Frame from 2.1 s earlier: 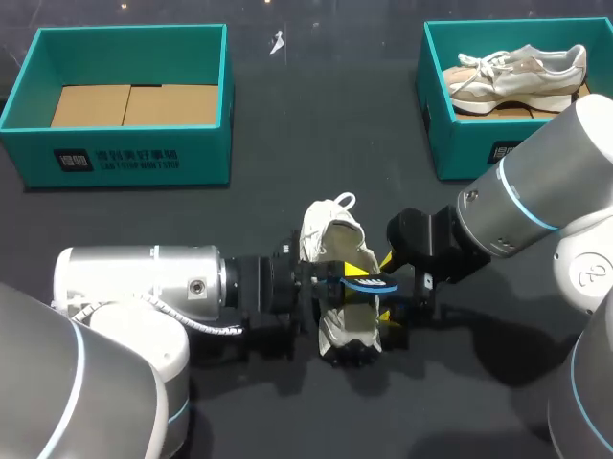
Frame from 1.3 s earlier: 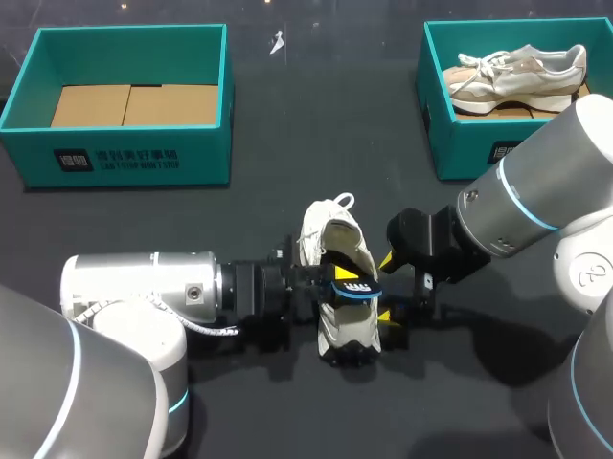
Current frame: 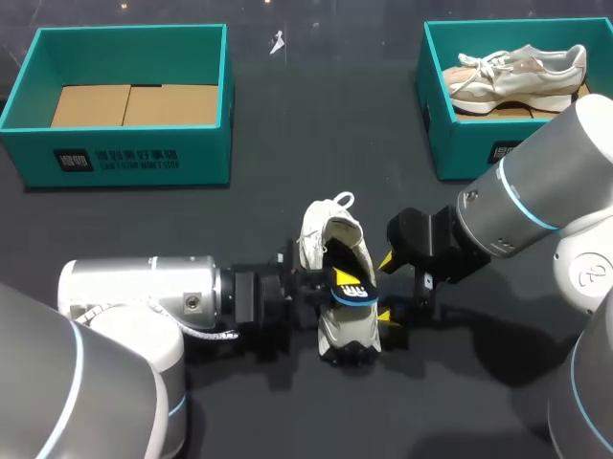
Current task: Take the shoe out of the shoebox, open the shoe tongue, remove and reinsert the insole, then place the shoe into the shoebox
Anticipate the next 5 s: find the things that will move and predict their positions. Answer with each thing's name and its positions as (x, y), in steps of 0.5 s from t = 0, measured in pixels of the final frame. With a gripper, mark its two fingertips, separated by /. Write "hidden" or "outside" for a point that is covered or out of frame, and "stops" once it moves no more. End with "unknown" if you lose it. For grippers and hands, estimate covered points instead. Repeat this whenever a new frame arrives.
robot's left gripper: (358, 285)/(357, 288) (360, 281)/(360, 284) (359, 272)/(359, 286) (351, 282)/(351, 286) (348, 282)/(348, 285) (356, 276)/(355, 291) (351, 289)/(351, 293) (356, 286)/(356, 289) (361, 279)/(360, 293) (354, 286)/(354, 289) (359, 269)/(357, 291)

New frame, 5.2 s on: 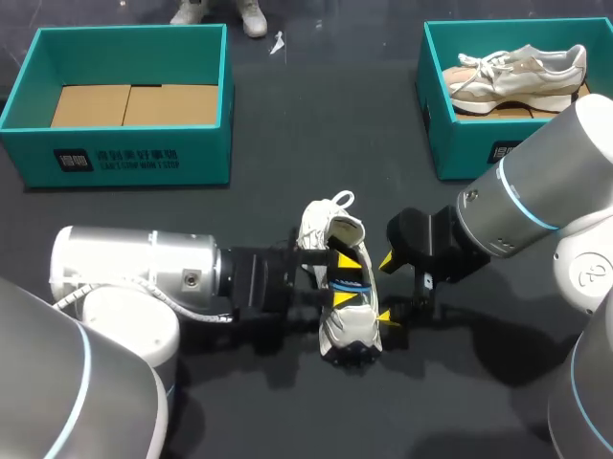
robot's left gripper: (358, 270)/(355, 292) (346, 276)/(342, 295) (314, 273)/(307, 293) (274, 262)/(264, 282) (225, 232)/(224, 233) (226, 219)/(226, 219) (262, 233)/(261, 233) (283, 243)/(283, 243) (288, 257)/(288, 257) (318, 269)/(318, 269) (337, 277)/(337, 277)
robot's right gripper: (381, 321)/(383, 276) (404, 319)/(406, 274) (451, 325)/(452, 279) (479, 319)/(474, 274) stops

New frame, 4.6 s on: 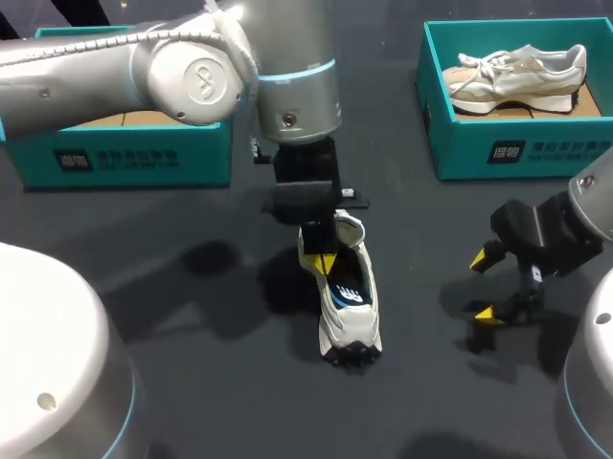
robot's left gripper: (325, 270)/(325, 270) (336, 280)/(336, 280) (332, 298)/(332, 298) (339, 308)/(339, 308) (354, 309)/(354, 309) (353, 326)/(353, 326) (352, 320)/(352, 320) (343, 326)/(342, 326) (350, 319)/(350, 319) (346, 288)/(346, 288) (346, 275)/(343, 275)

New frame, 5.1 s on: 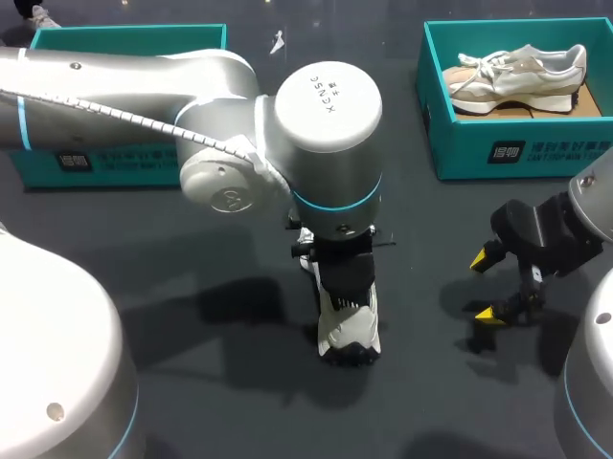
robot's left gripper: (349, 275)/(342, 276) (359, 275)/(337, 278) (372, 272)/(320, 278) (375, 263)/(321, 269) (376, 252)/(321, 259) (364, 220)/(308, 228) (353, 184)/(303, 193) (340, 181)/(319, 185) (346, 212)/(327, 215) (346, 245)/(328, 247) (347, 237)/(330, 239)

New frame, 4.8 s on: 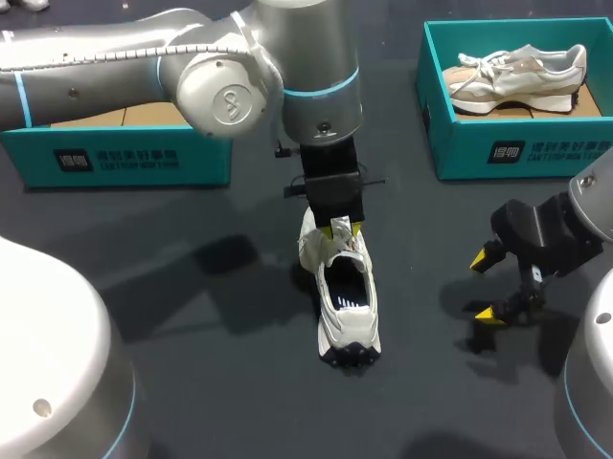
robot's left gripper: (350, 232)/(332, 235) (349, 264)/(333, 266) (350, 261)/(333, 264) (354, 271)/(325, 277) (366, 288)/(311, 315) (371, 292)/(318, 323) (358, 289)/(325, 340) (363, 284)/(342, 340) (357, 295)/(349, 352) (356, 304)/(354, 358) (354, 313)/(358, 365)

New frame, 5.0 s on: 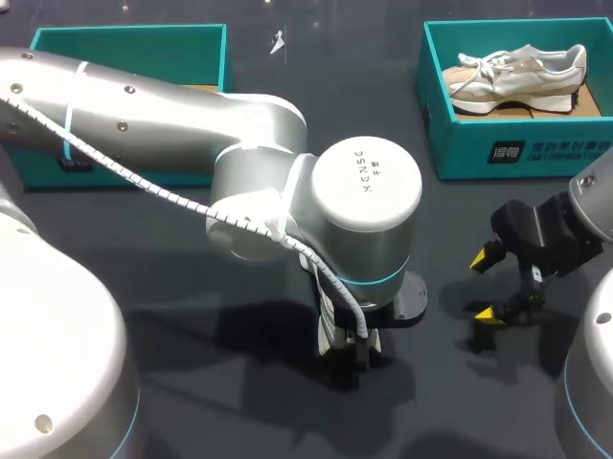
white sneaker: (340, 280) (342, 273) (345, 266) (340, 237) (319, 150) (298, 119) (236, 81) (174, 44) (123, 13) (108, 8) (74, 3)
robot's left gripper: (354, 313)/(358, 365) (353, 332)/(355, 353) (358, 336)/(358, 344) (348, 304)/(348, 312) (321, 222)/(321, 230) (296, 187)/(295, 195) (256, 139)/(255, 147) (166, 63)/(165, 70) (128, 49)/(127, 55) (106, 42)/(104, 47) (63, 25)/(61, 29)

